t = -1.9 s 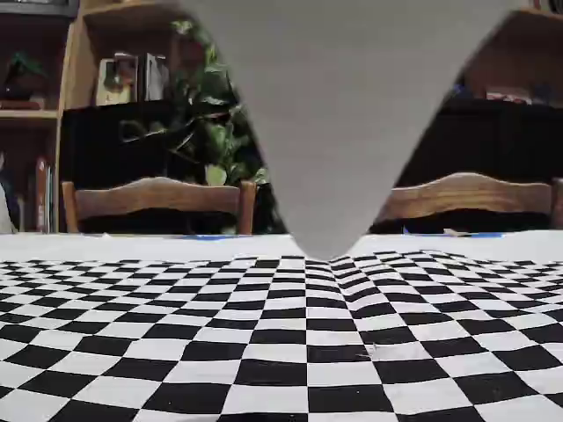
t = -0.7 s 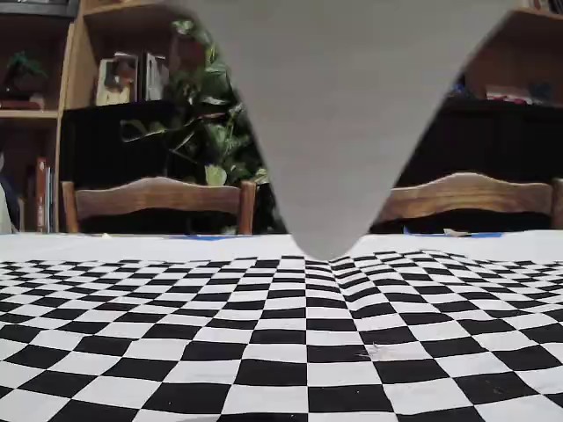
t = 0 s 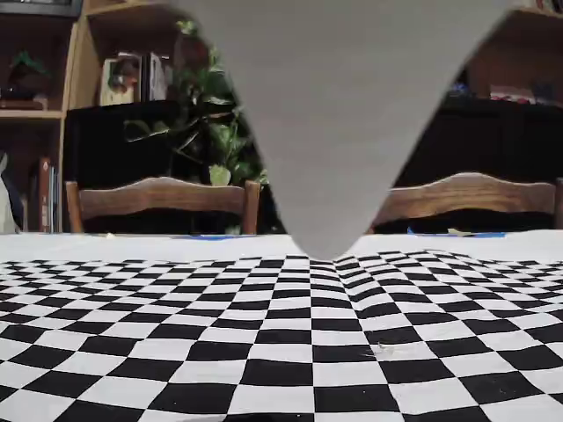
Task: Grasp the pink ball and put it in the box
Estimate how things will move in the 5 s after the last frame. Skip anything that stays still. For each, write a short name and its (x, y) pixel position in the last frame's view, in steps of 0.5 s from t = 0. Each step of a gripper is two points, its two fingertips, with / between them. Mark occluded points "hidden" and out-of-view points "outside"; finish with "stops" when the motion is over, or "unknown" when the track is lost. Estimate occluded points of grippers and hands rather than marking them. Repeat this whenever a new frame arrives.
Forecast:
white robot gripper: (320, 253)/(325, 258) (316, 193)/(321, 198) (313, 133)/(318, 137) (310, 85)/(316, 89) outside outside outside outside outside outside outside

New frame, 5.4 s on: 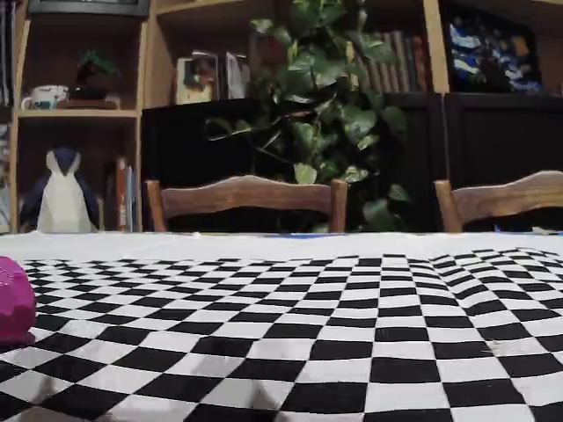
pink faceted ball: (2, 301) (104, 301) (187, 301) (239, 301) (274, 301) (283, 301) (284, 301) (271, 300) (259, 300) (252, 300) (248, 300)
white robot gripper: outside outside outside outside outside outside (157, 70)/(349, 74) (159, 106)/(350, 111) (160, 142)/(351, 148) (161, 177)/(351, 183) (161, 210)/(351, 217)

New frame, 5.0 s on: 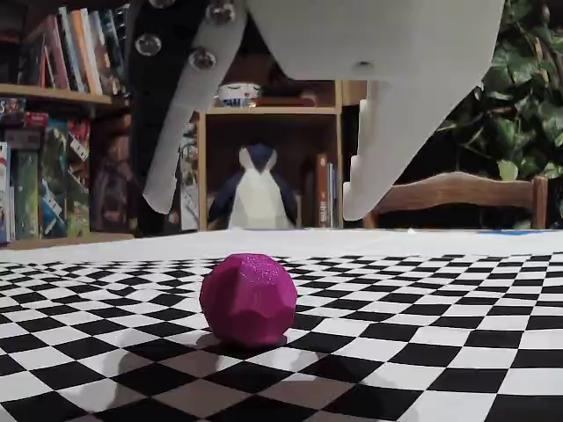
pink faceted ball: (248, 300) (247, 300) (247, 300) (246, 300) (246, 300) (246, 300) (247, 300) (247, 300) (248, 300) (256, 299) (265, 299)
white robot gripper: (161, 210)/(351, 217) (167, 220)/(349, 227) (173, 229)/(347, 236) (179, 239)/(346, 246) (180, 254)/(346, 260) (181, 269)/(346, 273) (182, 280)/(346, 283) (183, 284)/(346, 288) (184, 288)/(346, 293) (185, 293)/(346, 298) (188, 298)/(346, 302)

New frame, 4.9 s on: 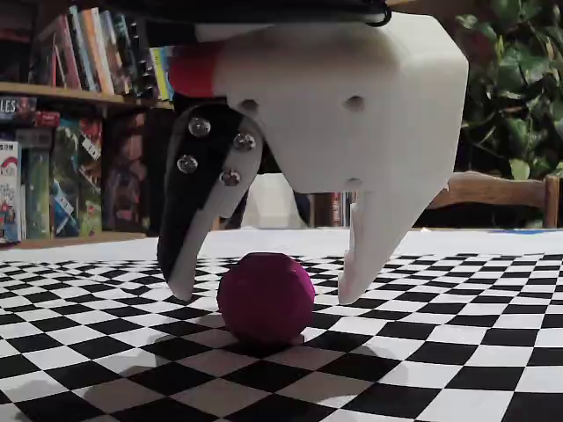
pink faceted ball: (266, 299) (262, 300) (270, 266) (281, 224) (292, 181) (291, 130) (290, 79) (289, 28) (289, 24) (289, 9) (288, 4)
white robot gripper: (185, 297)/(346, 302) (199, 303)/(346, 304) (212, 273)/(346, 273) (225, 235)/(346, 234) (238, 196)/(346, 194) (236, 146)/(345, 144) (235, 96)/(345, 93) (233, 46)/(345, 43) (232, 44)/(344, 39) (232, 27)/(344, 23) (232, 15)/(343, 13)

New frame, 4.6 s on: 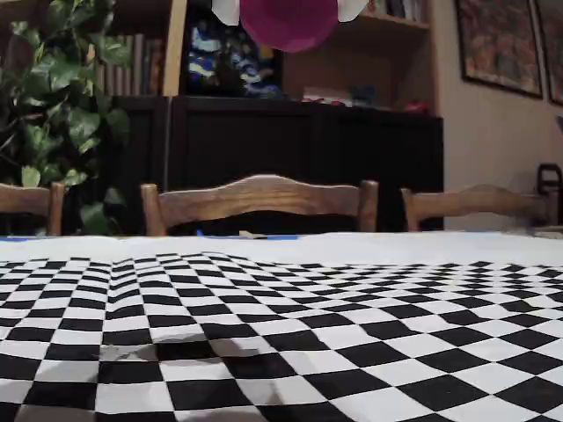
pink faceted ball: (289, 5) (288, 3) (287, 1) (287, 0) (288, 0) (289, 3) (289, 9) (288, 36) (287, 69) (287, 99) (287, 123)
white robot gripper: (232, 23)/(344, 19) (232, 13)/(343, 11) (231, 4)/(342, 3) (230, 2)/(344, 1) (229, 4)/(346, 2) (227, 12)/(349, 9) (224, 28)/(352, 24) (219, 57)/(357, 54) (214, 91)/(361, 87) (208, 123)/(367, 120) (203, 151)/(371, 146)

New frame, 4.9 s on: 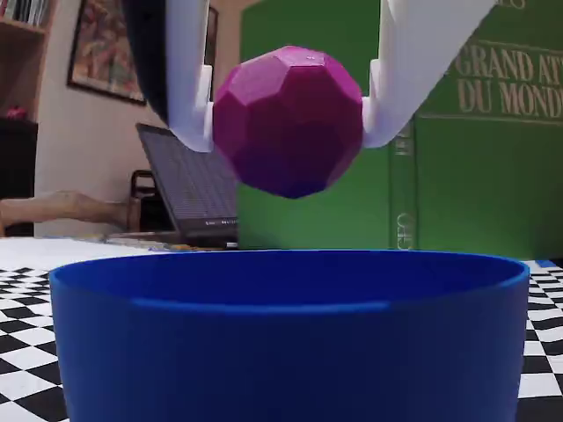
pink faceted ball: (288, 121) (287, 131) (286, 141) (342, 195) (413, 259) (484, 324) hidden hidden hidden hidden hidden
white robot gripper: (203, 149)/(371, 144) (201, 159)/(372, 155) (199, 169)/(374, 165) outside outside outside outside outside (314, 189)/(319, 193) (315, 213)/(321, 217) (316, 236)/(322, 241)

